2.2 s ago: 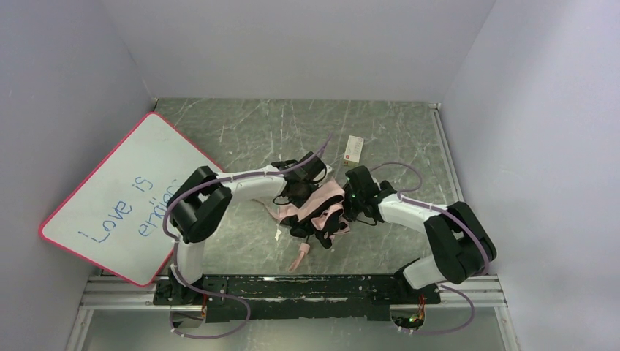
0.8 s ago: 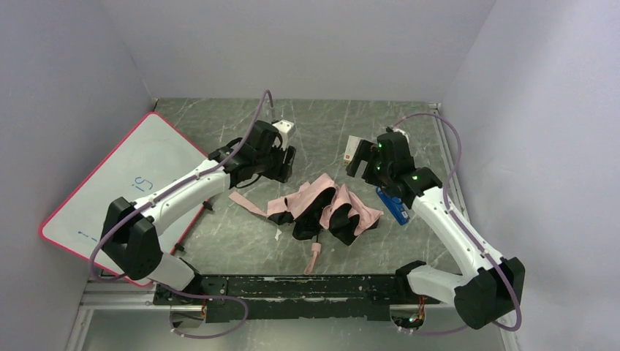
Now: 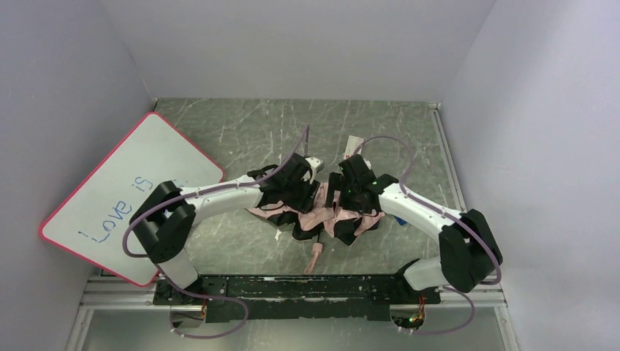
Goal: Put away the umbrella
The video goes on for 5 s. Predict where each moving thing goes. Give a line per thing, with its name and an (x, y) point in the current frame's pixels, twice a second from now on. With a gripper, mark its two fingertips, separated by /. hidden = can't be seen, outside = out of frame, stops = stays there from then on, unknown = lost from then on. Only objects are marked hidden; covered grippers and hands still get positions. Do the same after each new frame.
robot's left gripper: (302, 202)/(313, 208) (298, 201)/(310, 209) (255, 186)/(268, 188) (260, 183)/(271, 190) (268, 196)/(275, 205) (271, 207)/(274, 212) (257, 191)/(258, 192) (251, 174)/(251, 175) (240, 159)/(246, 165) (233, 143)/(245, 149) (255, 158)/(273, 165)
robot's right gripper: (327, 205)/(353, 209) (326, 207)/(349, 211) (340, 203)/(358, 204) (341, 202)/(358, 202) (341, 203)/(358, 202) (341, 203)/(358, 202) (341, 203)/(357, 202) (342, 203)/(357, 202) (343, 203)/(358, 202) (340, 202)/(358, 201) (341, 178)/(367, 178)

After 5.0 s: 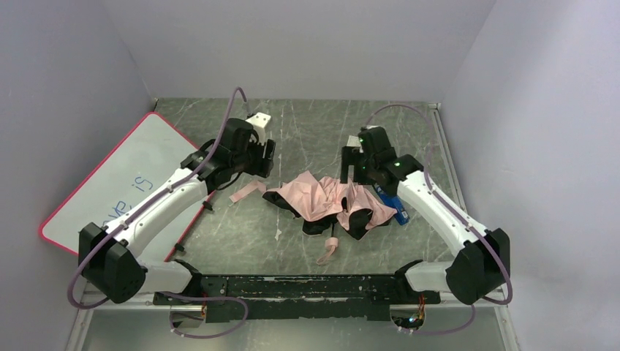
pink and black folding umbrella: (328, 205) (333, 205) (335, 208) (330, 208) (324, 208) (322, 208) (322, 208) (320, 208) (316, 210) (313, 212) (311, 212)
robot's left gripper: (255, 158)/(273, 165) (283, 188)/(295, 194) (286, 204)/(294, 207) (302, 186)/(309, 190) (270, 155)/(284, 161) (254, 168)/(269, 174) (257, 189)/(263, 190) (263, 209)/(264, 209) (270, 213)/(270, 213) (289, 208)/(289, 208) (271, 193)/(278, 195)
robot's right gripper: (342, 177)/(368, 178) (369, 189)/(385, 193) (364, 214)/(375, 217) (319, 227)/(330, 231) (331, 196)/(353, 199) (326, 198)/(343, 176) (332, 189)/(337, 178) (362, 180)/(362, 180) (361, 197)/(361, 197) (335, 200)/(335, 200) (342, 196)/(351, 196)

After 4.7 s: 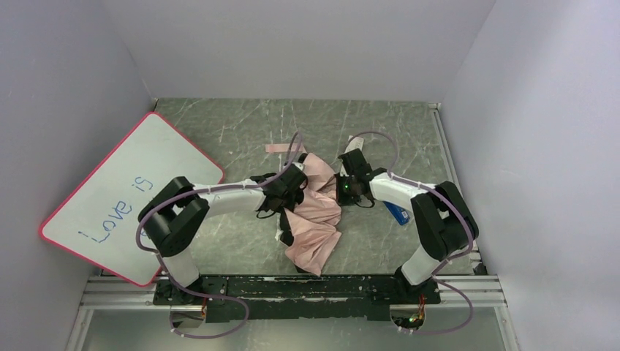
pink and black folding umbrella: (312, 212) (311, 212) (311, 212) (311, 212) (311, 211) (301, 215) (293, 222) (293, 227) (293, 232) stops
robot's left gripper: (287, 208)/(287, 208) (253, 177)/(263, 179) (246, 179)/(256, 181) (250, 184)/(260, 187) (249, 183)/(260, 187) (251, 172)/(263, 178) (269, 180)/(286, 195) (275, 203)/(286, 226) (280, 214)/(286, 237) (283, 219)/(287, 241) (290, 232)/(291, 240)
robot's right gripper: (335, 204)/(335, 204) (342, 183)/(363, 181) (322, 203)/(334, 179) (314, 221)/(317, 195) (318, 224)/(319, 203) (311, 220)/(311, 214) (298, 233)/(298, 227) (298, 236)/(298, 230) (300, 240)/(300, 234) stops

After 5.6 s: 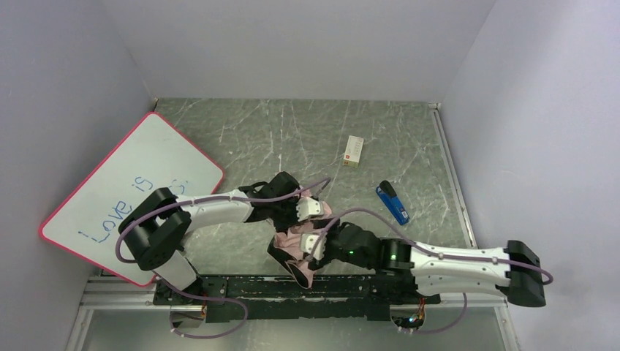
pink and black folding umbrella: (298, 234) (297, 224) (294, 222) (292, 223) (292, 225) (293, 224) (292, 226) (291, 228) (290, 229) (289, 231) (287, 235)
robot's left gripper: (294, 222)/(294, 227) (293, 212)/(293, 217) (288, 209)/(288, 214) (285, 210)/(285, 215) (287, 210)/(286, 215) (287, 211)/(286, 215) (287, 211)/(286, 215) (284, 207)/(283, 217) (269, 190)/(278, 219) (237, 170)/(264, 193) (243, 150)/(268, 169)
robot's right gripper: (306, 245)/(310, 221) (322, 224)/(338, 201) (342, 200)/(366, 188) (341, 172)/(362, 165) (308, 190)/(316, 174) (303, 219)/(305, 200) (301, 228)/(306, 208) (301, 224)/(303, 216) stops

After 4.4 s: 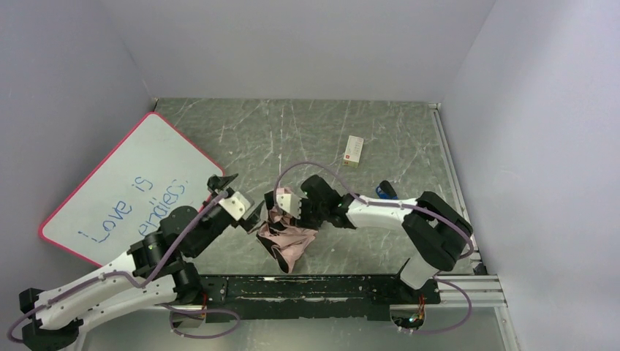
pink and black folding umbrella: (289, 231) (288, 235) (287, 238) (287, 238) (288, 240) (290, 243) (292, 244) (293, 243) (293, 241) stops
robot's left gripper: (240, 174)/(264, 198) (240, 150)/(266, 168) (270, 178)/(283, 204) (280, 200)/(286, 223) (280, 214)/(282, 237) (284, 227)/(284, 240) (287, 233)/(287, 236) (288, 229)/(288, 233) (286, 219)/(286, 223) stops
robot's right gripper: (301, 223)/(302, 213) (300, 226)/(300, 216) (300, 229)/(300, 220) (301, 230)/(301, 221) (301, 230)/(301, 221) (301, 231)/(301, 222) (306, 233)/(305, 224) (307, 240)/(310, 225) (297, 259)/(299, 243) (281, 255)/(285, 238) (273, 255)/(277, 239)

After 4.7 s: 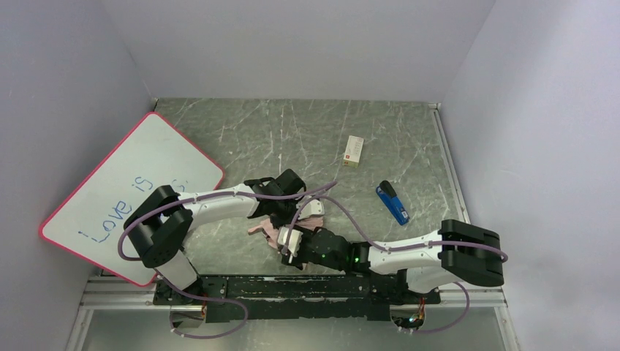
pink and black folding umbrella: (293, 238) (293, 237) (293, 237) (293, 237) (293, 237) (293, 236) (293, 235) (294, 235) (295, 233) (300, 224) (300, 217)
robot's left gripper: (286, 218)/(286, 222) (286, 218)/(286, 222) (286, 218)/(286, 222) (286, 218)/(286, 222) (286, 218)/(286, 222) (286, 218)/(286, 222) (286, 218)/(286, 222) (286, 218)/(286, 221) (285, 217)/(286, 220) (291, 205)/(292, 209) (288, 196)/(289, 200)
robot's right gripper: (278, 249)/(283, 233) (270, 258)/(272, 245) (276, 263)/(277, 248) (274, 260)/(269, 238) (274, 261)/(266, 241) (271, 251)/(271, 251) (284, 263)/(284, 263) (296, 282)/(296, 282) (301, 285)/(301, 285) (302, 273)/(302, 273) (303, 278)/(303, 278)

